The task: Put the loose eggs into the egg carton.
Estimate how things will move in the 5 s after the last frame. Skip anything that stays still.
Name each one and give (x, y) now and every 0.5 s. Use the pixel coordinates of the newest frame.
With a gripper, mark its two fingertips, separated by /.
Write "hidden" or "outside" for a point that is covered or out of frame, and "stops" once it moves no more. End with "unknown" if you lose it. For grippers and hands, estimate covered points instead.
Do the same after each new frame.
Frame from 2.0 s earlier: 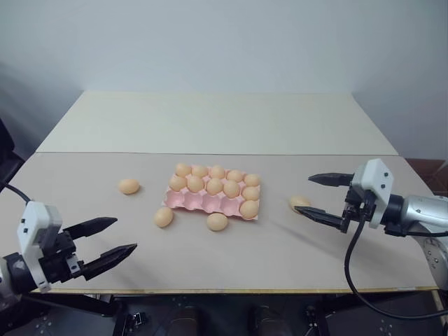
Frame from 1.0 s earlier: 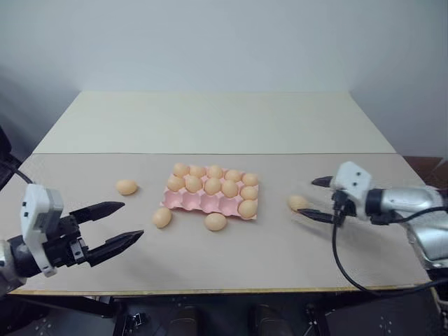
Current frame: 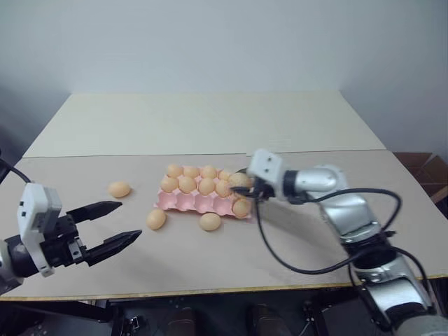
brown egg: (239, 183) (220, 205) stops
brown egg: (210, 222) (208, 222) (210, 222) (208, 222) (208, 222) (207, 223) (207, 225) (208, 223) (206, 224) (202, 223) (199, 195)
left gripper: (122, 204)/(142, 231) (124, 204)/(143, 232) (113, 208)/(132, 234) (110, 211)/(128, 238) (113, 210)/(130, 238) (115, 211)/(132, 239) (115, 210)/(133, 238) stops
right gripper: (237, 172)/(230, 188) (218, 174)/(208, 202) (277, 187)/(274, 221) (259, 200)/(260, 235) (205, 209)/(208, 243) (201, 214)/(203, 239) (201, 223)/(201, 232) (199, 213)/(202, 239) (200, 213)/(203, 236) (199, 213)/(199, 231) (195, 178)/(192, 203)

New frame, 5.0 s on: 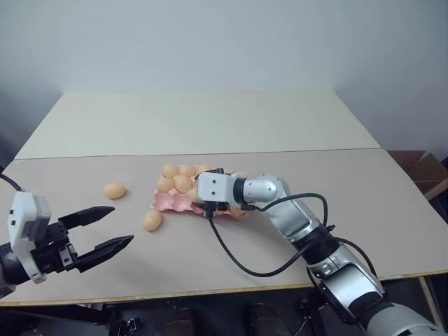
brown egg: (199, 195) (202, 202) (202, 202) (201, 202) (203, 202) stops
brown egg: (152, 220) (155, 219) (155, 219) (155, 219) (156, 218) (150, 214) (158, 200) (183, 193) (185, 198) stops
brown egg: (114, 190) (118, 190) (118, 190) (118, 190) (120, 189) (121, 188) (123, 187) (121, 188) hidden (122, 188) (123, 188)
left gripper: (115, 208)/(134, 236) (111, 209)/(130, 235) (109, 216)/(130, 237) (106, 224)/(130, 238) (134, 217)/(154, 227) (142, 212)/(160, 218) (151, 194)/(167, 205) (172, 179)/(186, 195) (131, 180)/(150, 204) (75, 198)/(103, 222) (64, 197)/(96, 214)
right gripper: (195, 178)/(192, 203) (226, 160)/(218, 194) (260, 171)/(253, 206) (294, 182)/(288, 218) (290, 183)/(284, 221) (288, 184)/(281, 222) (287, 185)/(279, 222) (284, 184)/(276, 221) (286, 181)/(278, 218) (287, 178)/(280, 213) (285, 176)/(279, 211)

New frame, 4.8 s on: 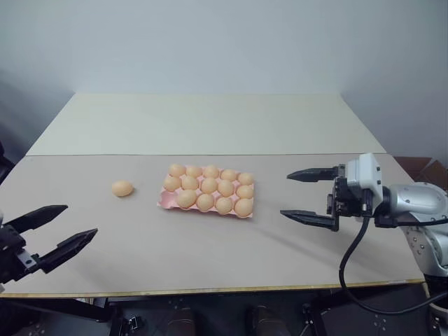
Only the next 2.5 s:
brown egg: (122, 188) (125, 188) (123, 188) (122, 189) (138, 188) (164, 190)
left gripper: (68, 207)/(98, 229) (59, 183)/(94, 192) (96, 183)/(121, 190) (117, 184)/(136, 190) (133, 183)/(151, 191) (160, 181)/(177, 194)

